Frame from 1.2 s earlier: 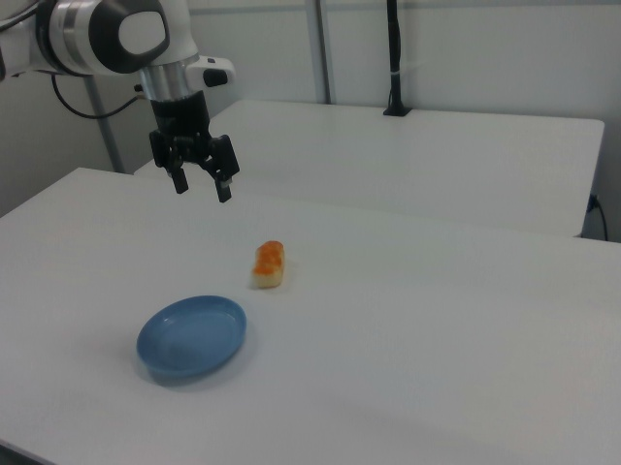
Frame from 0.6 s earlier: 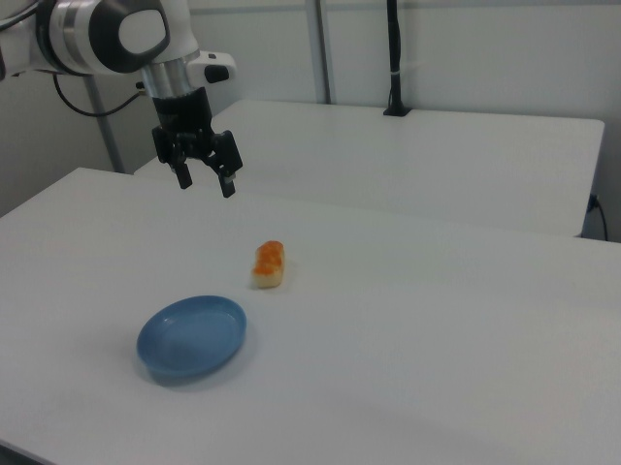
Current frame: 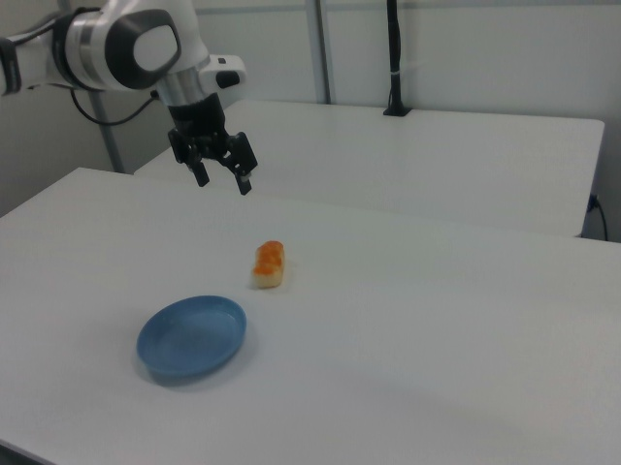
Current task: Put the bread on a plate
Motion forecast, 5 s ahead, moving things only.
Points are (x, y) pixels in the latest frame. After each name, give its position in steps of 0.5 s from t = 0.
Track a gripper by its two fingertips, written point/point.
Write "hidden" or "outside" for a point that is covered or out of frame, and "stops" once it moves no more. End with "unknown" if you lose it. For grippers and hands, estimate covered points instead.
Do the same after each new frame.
orange-topped bread roll: (269, 264) (269, 264) (270, 264) (271, 264) (273, 264) (274, 260) (257, 266) (220, 282) (187, 299) (186, 316) (185, 327)
gripper: (245, 191)/(207, 185) (274, 217)/(237, 211) (283, 250)/(248, 247) (285, 265)/(252, 265) (283, 266)/(262, 266) (279, 265)/(266, 265) (276, 236)/(263, 237) (221, 263)/(205, 263) (197, 298)/(177, 299) (205, 292)/(164, 293) (224, 241)/(186, 239)

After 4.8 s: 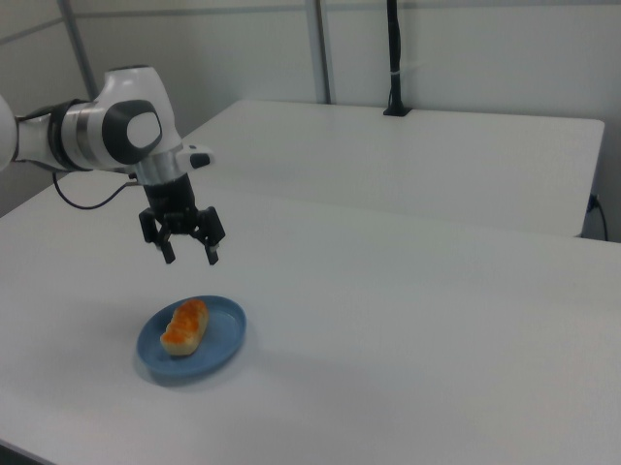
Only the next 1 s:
gripper: (214, 261)/(175, 261) (239, 200)/(201, 195) (246, 173)/(205, 165)

